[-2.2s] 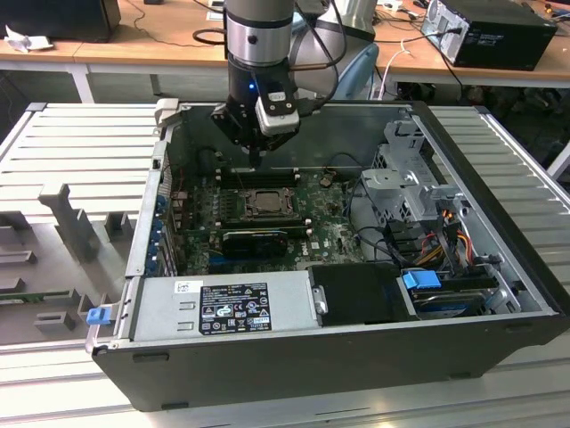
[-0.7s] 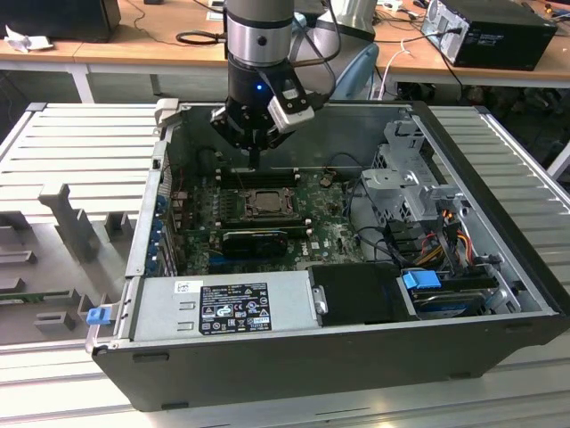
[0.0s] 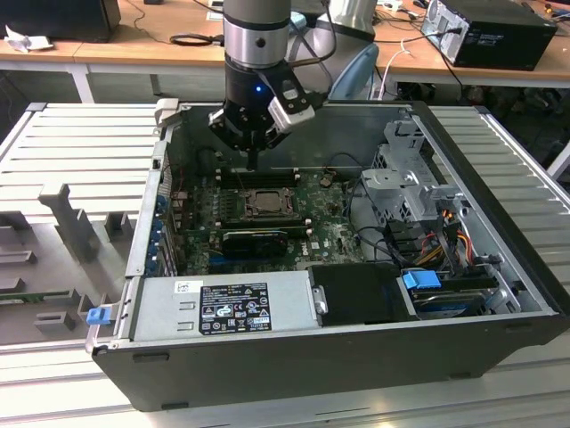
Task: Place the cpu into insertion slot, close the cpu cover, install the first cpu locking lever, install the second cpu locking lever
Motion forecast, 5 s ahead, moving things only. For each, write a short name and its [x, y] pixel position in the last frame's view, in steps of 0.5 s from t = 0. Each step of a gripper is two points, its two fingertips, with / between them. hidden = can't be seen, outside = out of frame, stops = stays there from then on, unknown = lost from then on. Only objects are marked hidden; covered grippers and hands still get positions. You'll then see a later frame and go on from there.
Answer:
gripper: [254, 168]/[253, 168] [242, 169]/[242, 169] [239, 169]/[239, 169] [239, 169]/[239, 169] [238, 169]/[237, 169] [233, 171]/[233, 171] [227, 172]/[227, 172] stops

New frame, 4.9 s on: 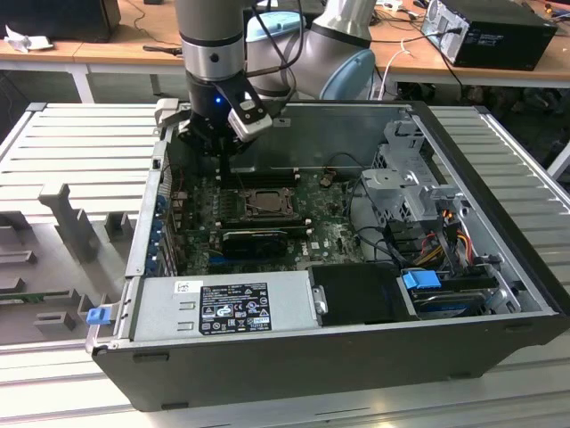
metal CPU locking lever: [240, 180] [240, 180] [241, 179] [242, 178] [246, 177] [258, 180] [263, 181] stops
gripper: [225, 173]/[225, 173] [225, 169]/[225, 169] [227, 168]/[226, 168] [232, 168]/[232, 168] [240, 168]/[239, 168] [247, 168]/[246, 168] [253, 168]/[253, 168] [258, 169]/[258, 169] [262, 169]/[261, 169] stops

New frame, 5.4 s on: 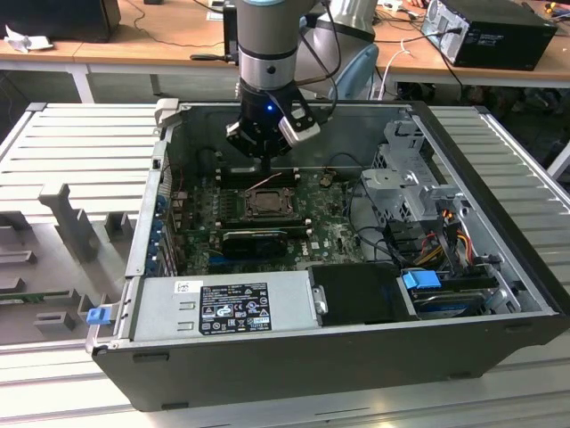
gripper: [265, 172]/[265, 172] [265, 172]/[265, 172] [266, 173]/[266, 173] [268, 174]/[268, 174] [271, 176]/[270, 176] [270, 176]/[270, 176] [271, 177]/[271, 177] [272, 179]/[272, 179] [273, 182]/[273, 182] stops

